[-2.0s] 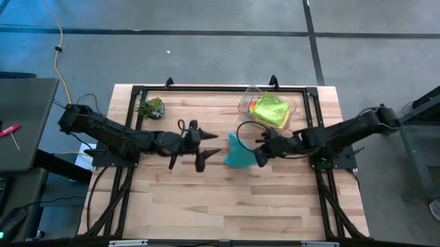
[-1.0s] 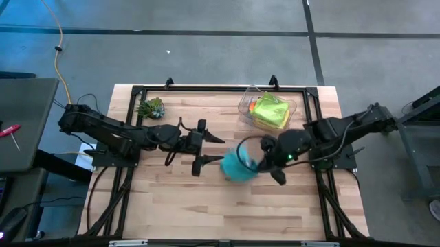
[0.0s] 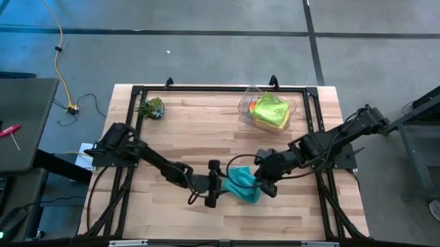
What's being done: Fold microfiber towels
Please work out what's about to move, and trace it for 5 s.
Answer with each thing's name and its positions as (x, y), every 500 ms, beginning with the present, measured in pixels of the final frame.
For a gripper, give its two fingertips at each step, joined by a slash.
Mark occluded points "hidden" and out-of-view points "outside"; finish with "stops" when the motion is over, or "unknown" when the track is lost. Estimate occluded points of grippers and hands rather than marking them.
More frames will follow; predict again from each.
teal microfiber towel: (243, 185) (244, 185) (244, 184) (244, 182) (244, 182) (244, 181) (235, 171) (225, 151) (217, 140) (219, 131) (214, 125)
robot's left gripper: (230, 178)/(229, 189) (236, 180)/(235, 187) (231, 180)/(230, 186) (233, 177)/(233, 183) (232, 177)/(231, 182) (232, 179)/(232, 179) (228, 159)/(228, 159) (207, 135)/(207, 135) (189, 127)/(189, 127) (180, 119)/(180, 119) (176, 106)/(176, 106)
robot's right gripper: (256, 180)/(256, 180) (255, 181)/(255, 181) (255, 180)/(255, 180) (255, 180)/(255, 180) (254, 180)/(254, 180) (253, 180)/(253, 180) (256, 171)/(256, 171) (252, 142)/(252, 142) (249, 121)/(249, 121) (250, 114)/(250, 114) (245, 112)/(245, 112)

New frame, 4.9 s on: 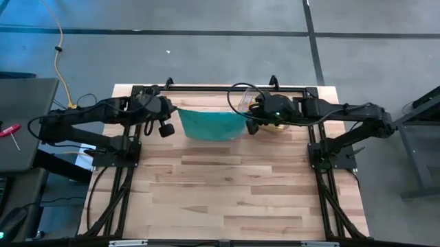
teal microfiber towel: (213, 125) (215, 126) (216, 140) (216, 158) (220, 174) (221, 171) (222, 169) stops
robot's left gripper: (177, 109)/(177, 109) (172, 107)/(172, 107) (175, 149)/(175, 149) (174, 176)/(174, 176) (176, 195)/(176, 195) (186, 172)/(186, 172) (191, 155)/(191, 155) (191, 151)/(191, 151) (190, 146)/(192, 151) (190, 151)/(192, 157) (189, 152)/(191, 158)
robot's right gripper: (246, 113)/(246, 113) (246, 113)/(246, 113) (247, 147)/(247, 147) (248, 175)/(248, 175) (255, 192)/(255, 192) (253, 170)/(253, 170) (255, 163)/(255, 163) (254, 161)/(254, 161) (254, 160)/(254, 160) (253, 158)/(254, 158) (261, 160)/(269, 158)

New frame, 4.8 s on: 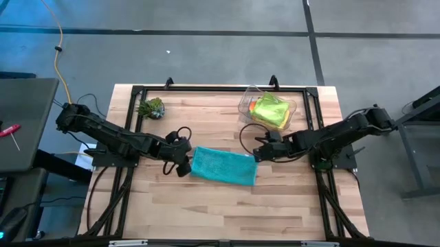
teal microfiber towel: (223, 166) (223, 166) (223, 166) (223, 166) (223, 166) (230, 166) (247, 165) (245, 165) (243, 165) stops
robot's left gripper: (190, 151)/(192, 157) (189, 162)/(191, 168) (186, 163)/(188, 169) (183, 160)/(185, 166) (182, 150)/(185, 155) (184, 143)/(187, 148) (184, 139)/(187, 144) stops
robot's right gripper: (257, 154)/(263, 152) (259, 173)/(266, 173) (253, 173)/(260, 174) (248, 172)/(257, 174) (246, 170)/(254, 173) (253, 172)/(254, 172) (273, 169)/(273, 169) (274, 170)/(274, 170) (247, 166)/(247, 166) stops

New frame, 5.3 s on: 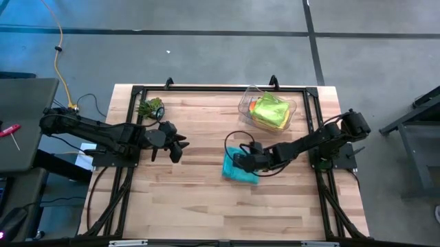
teal microfiber towel: (241, 165) (241, 165) (241, 165) (241, 165) (241, 165) (241, 164) (244, 162) (252, 144) (260, 114) (267, 89) (274, 113)
robot's right gripper: (237, 163)/(242, 165) (243, 158)/(251, 159) (265, 171)/(273, 172) (259, 171)/(267, 173) (251, 169)/(259, 172) (250, 165)/(257, 169) (256, 165)/(256, 165) (258, 154)/(258, 154) (263, 111)/(263, 111) (270, 83)/(270, 83) (274, 111)/(274, 111)

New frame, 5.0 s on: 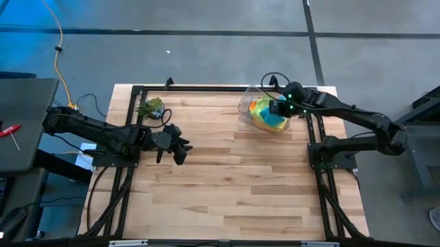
teal microfiber towel: (274, 113) (269, 104) (255, 81) (262, 95) (268, 107) stops
robot's left gripper: (189, 143)/(192, 147) (189, 143)/(192, 147) (189, 143)/(192, 147) (189, 143)/(192, 147) (189, 142)/(192, 146) (189, 142)/(192, 146) (197, 138)/(198, 143) (193, 126)/(193, 133) (192, 126)/(192, 133) (185, 122)/(186, 127) (173, 131)/(173, 131)
robot's right gripper: (274, 111)/(274, 111) (269, 101)/(269, 101) (263, 78)/(263, 78) (275, 110)/(275, 110) (280, 111)/(280, 111) (281, 111)/(285, 113) (281, 99)/(289, 99) (265, 122)/(267, 114) (262, 132)/(264, 120) stops

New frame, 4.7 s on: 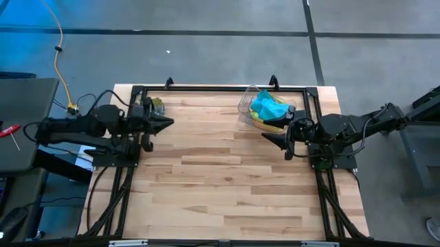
robot's left gripper: (176, 120)/(176, 121) (172, 138)/(172, 138) (173, 144)/(173, 144) stops
robot's right gripper: (262, 133)/(263, 122) (262, 133)/(263, 126) (263, 133)/(263, 133) (271, 131)/(271, 131) (280, 132)/(280, 132) (282, 144)/(282, 144) (276, 147)/(276, 147) stops

